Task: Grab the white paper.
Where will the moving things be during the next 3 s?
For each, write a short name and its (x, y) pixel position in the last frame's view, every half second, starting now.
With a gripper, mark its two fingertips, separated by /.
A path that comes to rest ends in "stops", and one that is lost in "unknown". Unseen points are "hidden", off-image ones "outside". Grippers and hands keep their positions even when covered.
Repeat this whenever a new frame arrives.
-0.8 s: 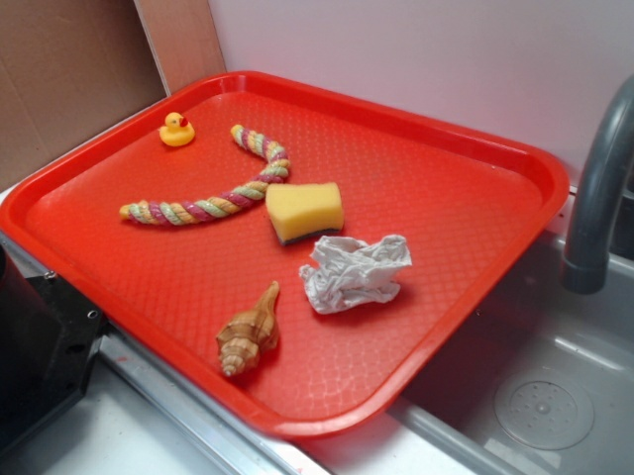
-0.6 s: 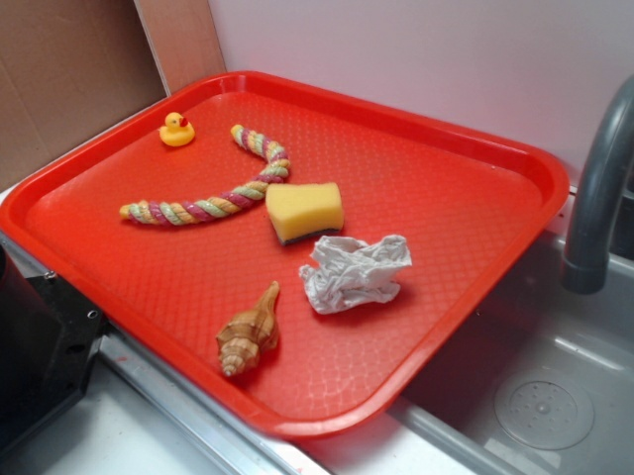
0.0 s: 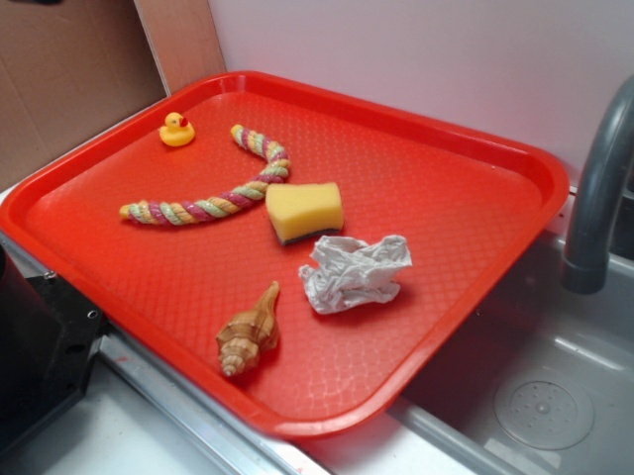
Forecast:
crumpled white paper: (354, 274) (354, 274) (354, 274) (354, 274) (350, 279) (337, 280) (304, 234)
robot's right gripper: outside (76, 41)/(156, 47) (206, 129)/(296, 138) (303, 237)/(392, 250) (338, 303)/(421, 323) (347, 303)/(395, 315) (317, 253)/(347, 256)

